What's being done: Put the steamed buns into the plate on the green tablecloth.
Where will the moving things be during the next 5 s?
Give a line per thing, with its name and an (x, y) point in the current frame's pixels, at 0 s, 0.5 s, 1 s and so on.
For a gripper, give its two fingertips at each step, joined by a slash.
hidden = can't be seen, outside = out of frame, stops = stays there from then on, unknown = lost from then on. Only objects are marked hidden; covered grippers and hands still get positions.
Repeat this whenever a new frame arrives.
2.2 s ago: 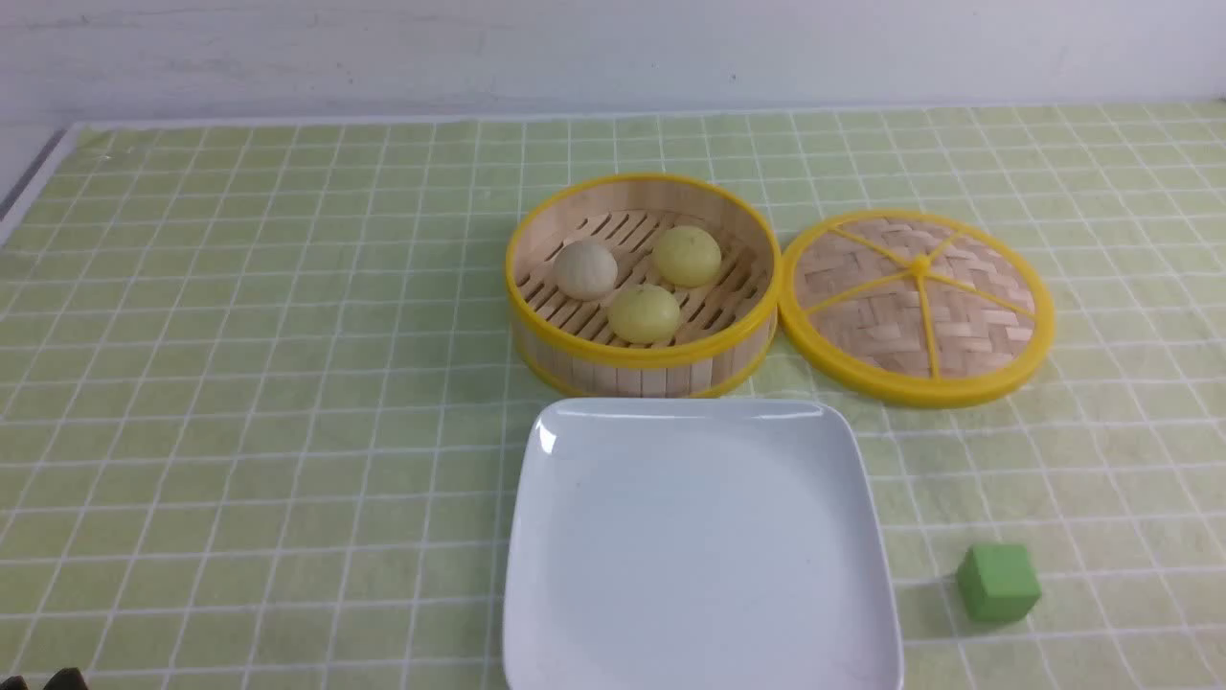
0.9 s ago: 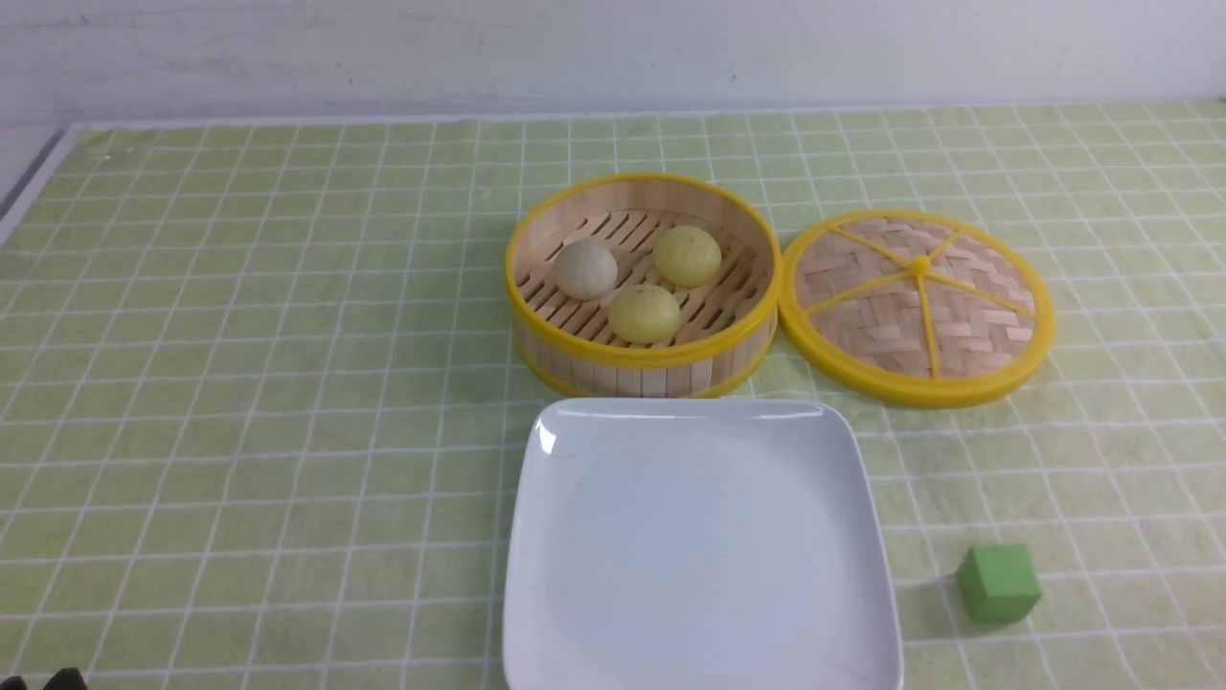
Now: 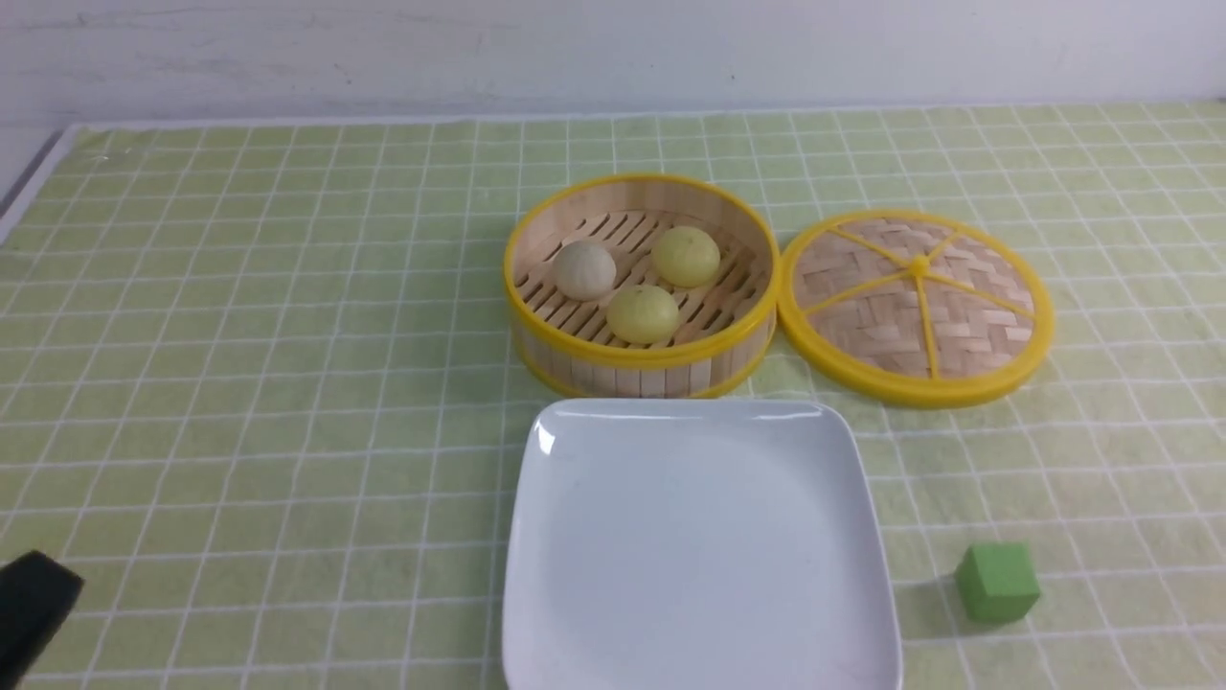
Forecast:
yellow steamed bun: (686, 255) (686, 255) (686, 255) (702, 241) (725, 279) (765, 471) (767, 505) stops
yellow steamed bun: (644, 314) (644, 314) (644, 314) (644, 314) (644, 314) (644, 314) (644, 314) (644, 314) (644, 314) (631, 351) (610, 411)
robot's left gripper: (57, 590)/(59, 585) outside (178, 680)/(208, 669) (166, 683)/(221, 663) outside/(227, 676) (172, 687)/(228, 666) (216, 604)/(229, 600) (490, 361)/(525, 355) (606, 284)/(667, 292) (629, 315)/(637, 315) (571, 290)/(575, 290)
robot's right gripper: outside (1115, 555)/(1120, 555) (779, 320)/(819, 308) (677, 251)/(722, 238) (782, 198)/(785, 197) (740, 472)/(777, 458) (1042, 429)/(1042, 429) outside outside outside outside

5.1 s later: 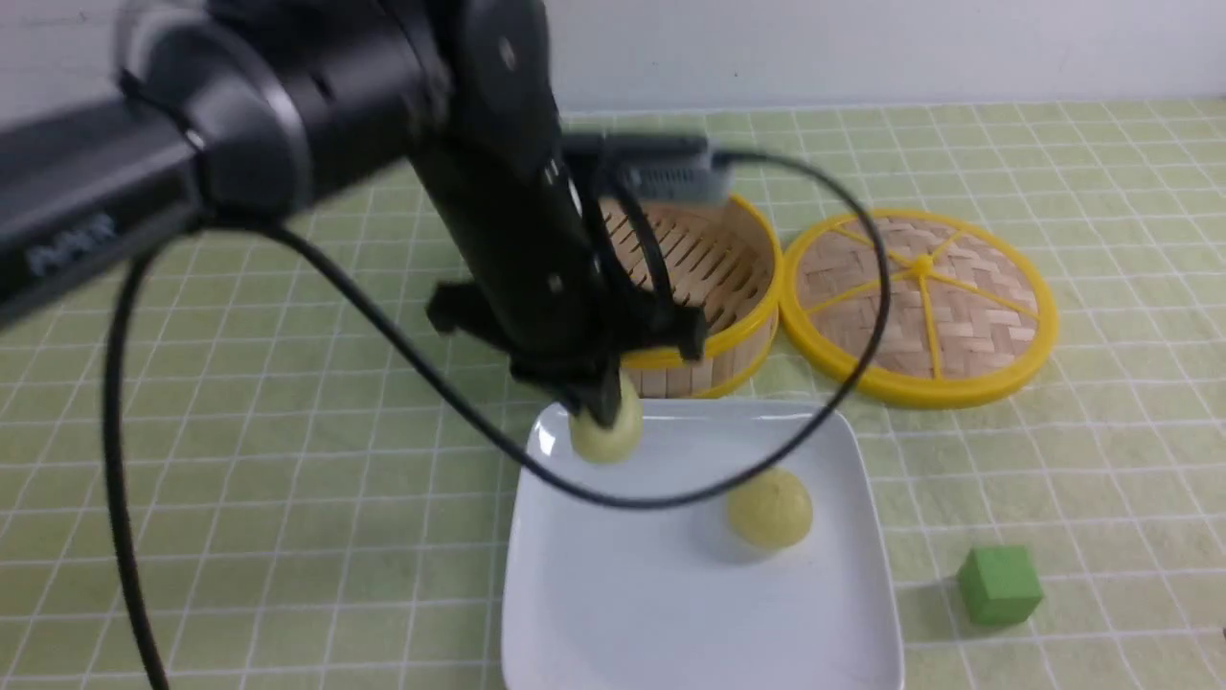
yellow steamed bun: (605, 424) (621, 489) (617, 493) (615, 493) (614, 493) (613, 493) (613, 493) hidden hidden hidden (613, 493)
white steamed bun: hidden hidden (584, 268) (571, 354) (557, 439) (559, 531) (608, 619) (594, 604) stops
robot's left gripper: (598, 396)/(602, 396) (593, 434)/(662, 440) (561, 190)/(565, 189) (546, 252)/(613, 249) (562, 175)/(566, 175) (573, 588)/(580, 591) (581, 608)/(649, 636) (539, 511)/(619, 545) (570, 501)/(571, 502) (557, 488)/(557, 488) (534, 463)/(534, 463)
robot's right gripper: outside outside outside outside outside (1224, 643)/outside outside outside outside outside outside

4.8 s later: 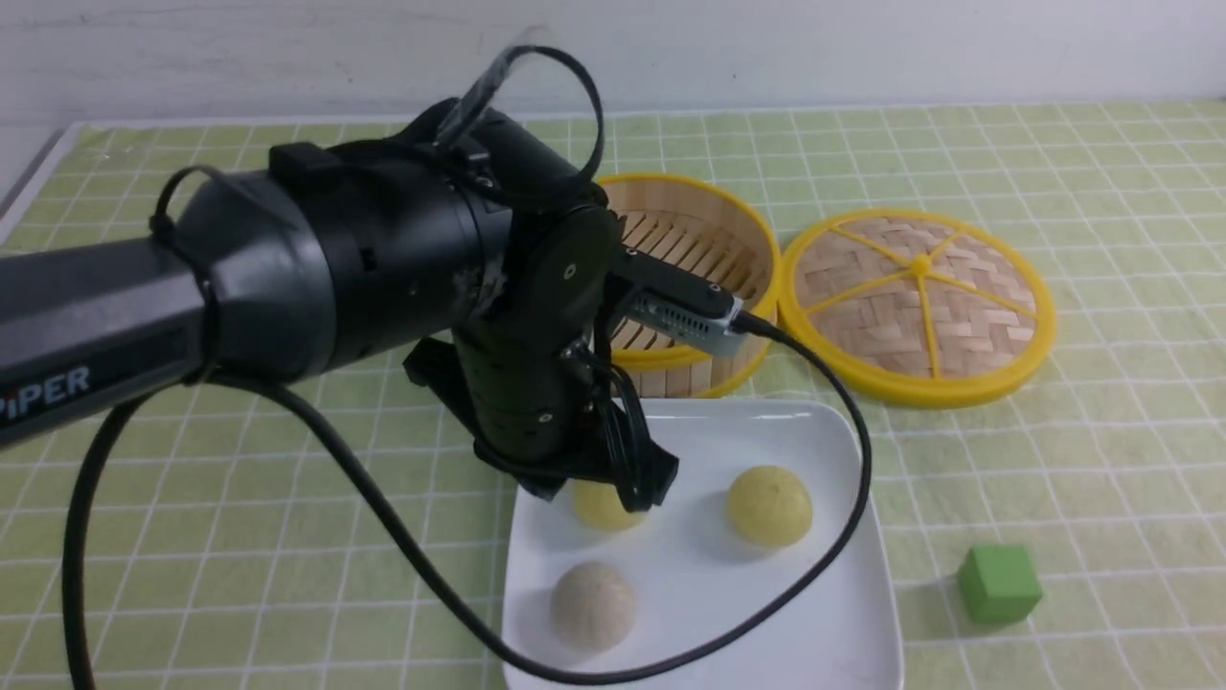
robot's left gripper: (547, 480)/(548, 480) (482, 401)/(482, 402) (224, 490)/(224, 490) (256, 529)/(260, 530) (205, 566)/(210, 568) (98, 563)/(106, 566) (6, 674)/(19, 675) (65, 683)/(81, 684) outside stops

